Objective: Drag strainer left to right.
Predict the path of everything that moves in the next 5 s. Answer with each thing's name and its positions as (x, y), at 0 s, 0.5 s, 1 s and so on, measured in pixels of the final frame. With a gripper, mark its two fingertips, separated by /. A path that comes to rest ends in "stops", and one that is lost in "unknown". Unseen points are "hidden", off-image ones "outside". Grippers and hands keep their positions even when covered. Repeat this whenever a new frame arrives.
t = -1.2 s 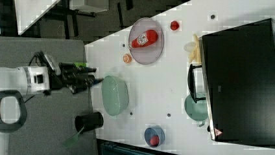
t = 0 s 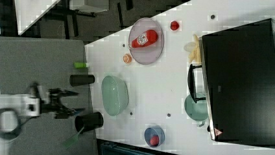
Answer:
green oval strainer: (115, 95) (115, 95) (115, 95) (116, 95) (120, 95) (125, 95) (135, 93) (144, 91) (153, 90) (161, 90) (164, 90)
black robot gripper: (79, 93)/(85, 109) (93, 91)/(98, 107) (108, 90)/(111, 104) (118, 89)/(120, 103) (122, 89)/(124, 104) (128, 89)/(129, 104) (138, 84)/(140, 101) (149, 82)/(150, 100) (159, 80)/(161, 99) (168, 80)/(169, 100) (163, 79)/(166, 98)

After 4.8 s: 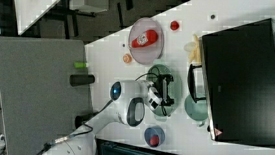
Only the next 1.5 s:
black robot gripper: (171, 80)/(173, 101) (150, 77)/(155, 95) (119, 80)/(128, 98) (86, 86)/(97, 105)

